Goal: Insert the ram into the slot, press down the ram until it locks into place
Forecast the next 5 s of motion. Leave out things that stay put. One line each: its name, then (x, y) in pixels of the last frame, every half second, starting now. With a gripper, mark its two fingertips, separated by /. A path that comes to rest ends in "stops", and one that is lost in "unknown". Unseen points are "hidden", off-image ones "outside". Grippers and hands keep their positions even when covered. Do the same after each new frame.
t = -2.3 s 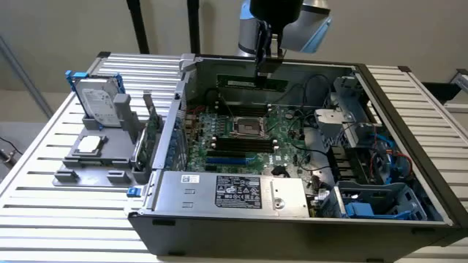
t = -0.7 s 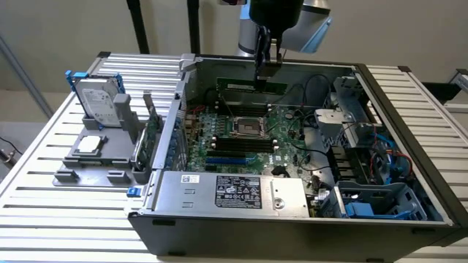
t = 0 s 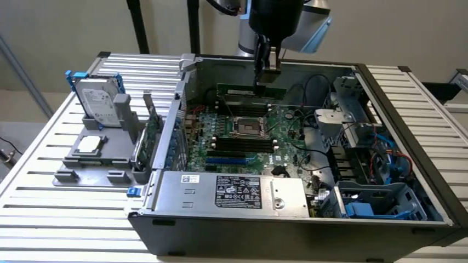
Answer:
green RAM stick: (252, 91) (252, 95) (252, 99) (253, 102) (253, 106) (252, 110) (251, 114) (250, 118) (249, 122) (247, 126) (246, 129)
gripper: (261, 85)/(261, 86) (260, 89)/(261, 90) (261, 92)/(261, 93) (261, 96)/(261, 97) (260, 99)/(260, 100) (260, 102)/(260, 103) (259, 106)/(259, 107) (257, 110)/(257, 111) (255, 114)/(255, 115) (252, 117)/(252, 118) (252, 120)/(252, 121)

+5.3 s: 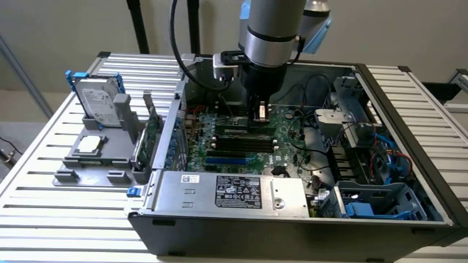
green RAM stick: (246, 131) (245, 134) (245, 137) (245, 139) stops
gripper: (252, 122)/(252, 123) (251, 124)/(251, 125) (251, 127)/(251, 128) (250, 129)/(251, 130) (251, 129)/(251, 130) stops

